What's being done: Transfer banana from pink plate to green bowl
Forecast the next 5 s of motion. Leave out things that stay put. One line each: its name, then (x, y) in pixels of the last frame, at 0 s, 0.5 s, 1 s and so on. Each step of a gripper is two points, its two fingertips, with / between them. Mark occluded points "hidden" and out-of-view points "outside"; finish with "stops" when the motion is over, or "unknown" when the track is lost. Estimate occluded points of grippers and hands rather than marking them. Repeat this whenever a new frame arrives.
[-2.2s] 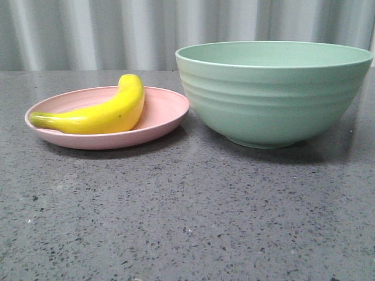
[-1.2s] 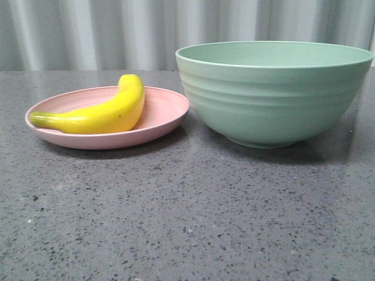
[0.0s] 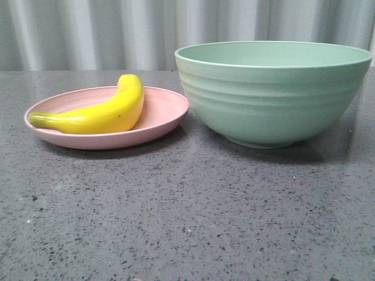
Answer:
left gripper: outside outside outside outside outside outside outside (119, 82)/(101, 83) (135, 124)/(105, 113) (133, 130)/(106, 116) (130, 126)/(110, 114)

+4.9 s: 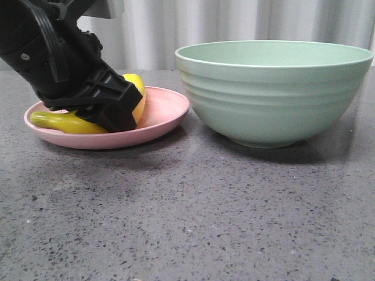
yellow banana: (102, 113) (105, 97) (146, 64) (187, 30) (210, 34) (212, 35) (221, 42) (262, 3) (275, 54) (274, 76) (271, 80)
left gripper: (129, 130)/(109, 117) (134, 112)/(114, 100) (188, 81)/(160, 67) (243, 50)/(206, 34) (272, 55)/(236, 36) (275, 57)/(238, 37) (278, 46)/(236, 26) outside outside outside outside
right gripper: outside outside outside outside (316, 12)/(311, 0) (292, 36)/(270, 26) (299, 21)/(274, 14) outside (323, 12)/(269, 5) outside outside

